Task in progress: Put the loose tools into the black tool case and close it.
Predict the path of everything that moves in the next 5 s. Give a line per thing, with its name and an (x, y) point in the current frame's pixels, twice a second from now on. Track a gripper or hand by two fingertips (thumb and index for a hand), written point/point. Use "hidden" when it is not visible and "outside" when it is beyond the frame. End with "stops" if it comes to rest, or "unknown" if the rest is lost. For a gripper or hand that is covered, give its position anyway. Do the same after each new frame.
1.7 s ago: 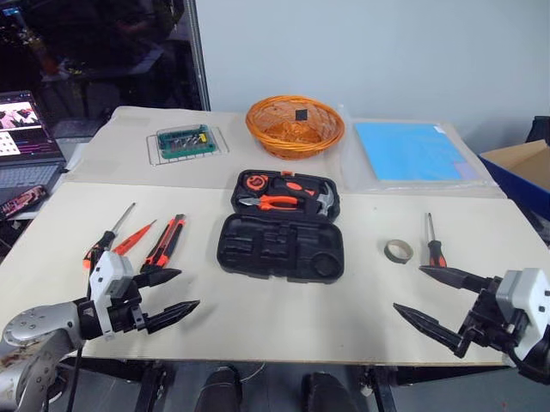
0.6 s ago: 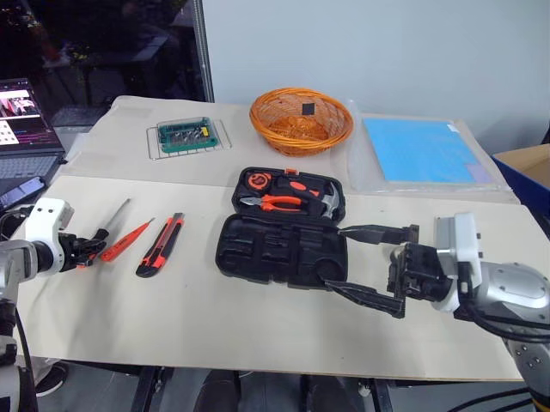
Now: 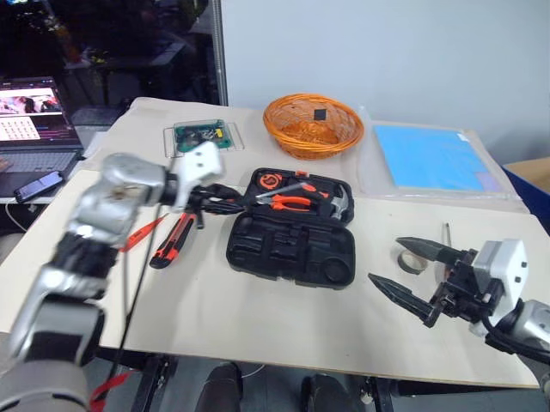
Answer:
black and orange screwdriver: (253, 199) (264, 210) (274, 221) (276, 224) (277, 226) (277, 229) (275, 230) (271, 229) (271, 226) (274, 224) (270, 226)
black and orange screwdriver: (450, 260) (450, 260) (449, 259) (448, 259) (448, 261) (448, 261) (448, 259) (447, 243) (388, 222) (302, 231) (299, 239)
left gripper: (241, 196)/(246, 209) (246, 205)/(249, 216) (251, 214)/(251, 224) (264, 201)/(264, 208) (274, 219)/(275, 223) (277, 225)/(278, 230) (283, 229)/(296, 254) (280, 230)/(300, 268) (245, 234)/(262, 269) (206, 245)/(223, 277) (200, 248)/(216, 281)
right gripper: (395, 239)/(368, 274) (402, 239)/(371, 274) (409, 239)/(374, 275) (409, 236)/(375, 270) (408, 235)/(373, 268) (421, 240)/(385, 267) (442, 257)/(417, 270) (458, 253)/(441, 257) (405, 226)/(394, 234) (320, 230)/(317, 240) (311, 224)/(309, 242)
human hand: (4, 169)/(13, 163) (19, 174)/(30, 171) (33, 178)/(48, 179) outside outside outside outside outside outside outside outside

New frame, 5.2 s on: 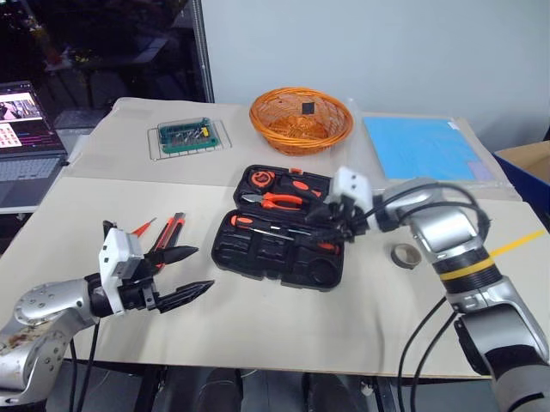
orange voltage tester pen: (132, 238) (133, 239) (134, 239) (136, 238) (139, 236) (139, 235) (166, 236) (209, 238) (253, 240) (264, 240) (263, 240)
orange and black utility knife: (164, 244) (167, 245) (168, 245) (168, 244) (173, 242) stops
left gripper: (198, 249)/(215, 282) (203, 245)/(220, 276) (190, 242)/(211, 266) (165, 245)/(188, 256) (164, 241)/(188, 250) (133, 234)/(155, 247) (155, 235)/(167, 245) (200, 234)/(206, 245) (244, 234)/(244, 245) (262, 223)/(261, 236) (268, 212)/(268, 217)
right gripper: (306, 216)/(305, 239) (299, 233)/(298, 243) (308, 236)/(302, 250) (338, 231)/(323, 269) (349, 235)/(331, 277) (346, 239)/(331, 284) (355, 245)/(339, 292) (371, 254)/(352, 301) (388, 263)/(365, 310) (390, 261)/(366, 307) (388, 257)/(363, 303)

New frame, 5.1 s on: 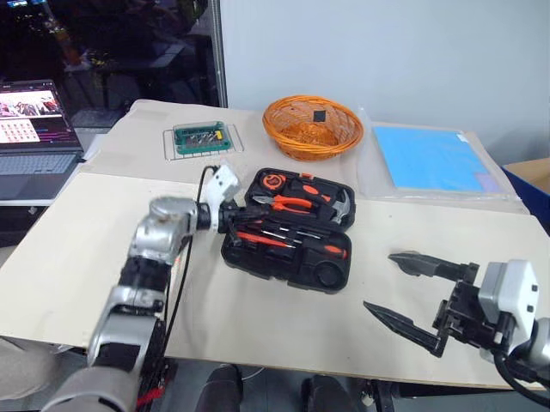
orange and black utility knife: (176, 243) (176, 244) (178, 244) (176, 243) hidden (172, 243) (183, 233) (230, 204) (261, 255) (264, 259) (264, 261)
left gripper: (269, 210)/(269, 214) (264, 246)/(264, 250) (261, 239)/(261, 242) (258, 229)/(258, 232) (252, 224)/(252, 227) (232, 204)/(234, 210) (199, 222)/(207, 231) (213, 205)/(217, 226) (244, 245)/(242, 261) (243, 247)/(242, 264) (250, 246)/(250, 256)
right gripper: (388, 257)/(363, 302) (384, 258)/(360, 304) (383, 256)/(359, 301) (382, 258)/(358, 303) (379, 258)/(356, 304) (375, 255)/(353, 301) (370, 253)/(351, 300) (376, 255)/(357, 300) (390, 261)/(366, 308) stops

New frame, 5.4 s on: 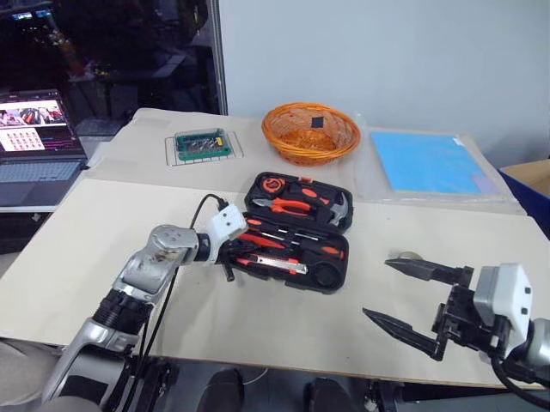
black tool case: (288, 233) (287, 232) (287, 232) (286, 232) (287, 231) (289, 232) (289, 231) (285, 230) (287, 234) (290, 239) (290, 246)
black and orange screwdriver: (304, 245) (304, 245) (303, 244) (302, 244) (303, 244) (304, 244) (304, 244) (301, 244) (303, 248) (305, 253) (306, 257)
orange and black utility knife: (265, 262) (264, 262) (264, 262) (263, 262) (263, 262) (265, 262) (265, 262) (260, 262) (262, 265) (263, 269) (261, 273)
roll of black tape: (410, 264) (409, 263) (409, 262) (408, 261) (374, 263) (339, 272) (325, 276) (321, 276) (324, 280) (325, 287) (324, 293)
left gripper: (256, 245)/(256, 250) (266, 243)/(269, 256) (277, 238)/(284, 263) (288, 233)/(298, 270) (266, 236)/(275, 265) (242, 234)/(251, 259) (235, 208)/(247, 221) (250, 193)/(252, 203) (247, 194)/(247, 201) (243, 198)/(244, 204) (228, 217)/(233, 231)
right gripper: (384, 262)/(362, 309) (393, 263)/(375, 298) (399, 259)/(387, 282) (406, 255)/(398, 265) (368, 257)/(361, 267) (331, 263)/(324, 276) (323, 233)/(315, 250) (335, 209)/(332, 218) (345, 212)/(343, 219) (359, 227)/(356, 232) (364, 246)/(359, 254)

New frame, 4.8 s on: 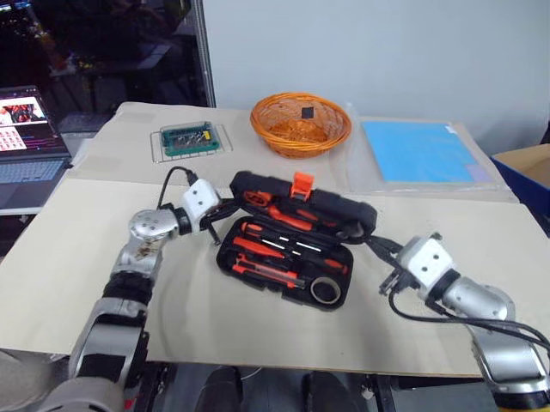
black tool case: (292, 242) (288, 237) (286, 222) (285, 212) (283, 211) stops
left gripper: (241, 200)/(242, 205) (228, 225)/(234, 246) (229, 237)/(236, 272) (246, 231)/(256, 268) (262, 227)/(273, 260) stops
right gripper: (367, 236)/(363, 240) (353, 238)/(349, 246) (335, 225)/(333, 233) (316, 227)/(312, 237) (311, 240)/(292, 250) (308, 236)/(294, 243) (305, 235)/(293, 241) (301, 232)/(286, 240) (307, 235)/(289, 241) (312, 236)/(292, 241) (310, 234)/(294, 240)

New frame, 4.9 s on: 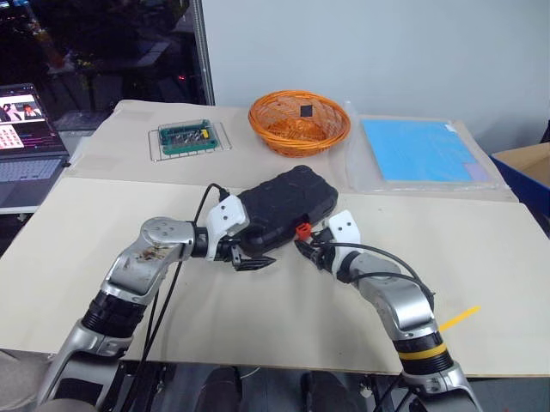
black tool case: (280, 210) (280, 210) (276, 209) (279, 209) (278, 208) (271, 208) (272, 208) (272, 208) (265, 208) stops
right gripper: (310, 234)/(294, 240) (311, 232)/(297, 237) (304, 229)/(291, 234) (312, 228)/(298, 236) (306, 228)/(296, 233) (298, 229)/(295, 232) (299, 225)/(296, 227) (301, 216)/(298, 219) (297, 222)/(295, 225) (296, 215)/(293, 218) (287, 213)/(284, 215)

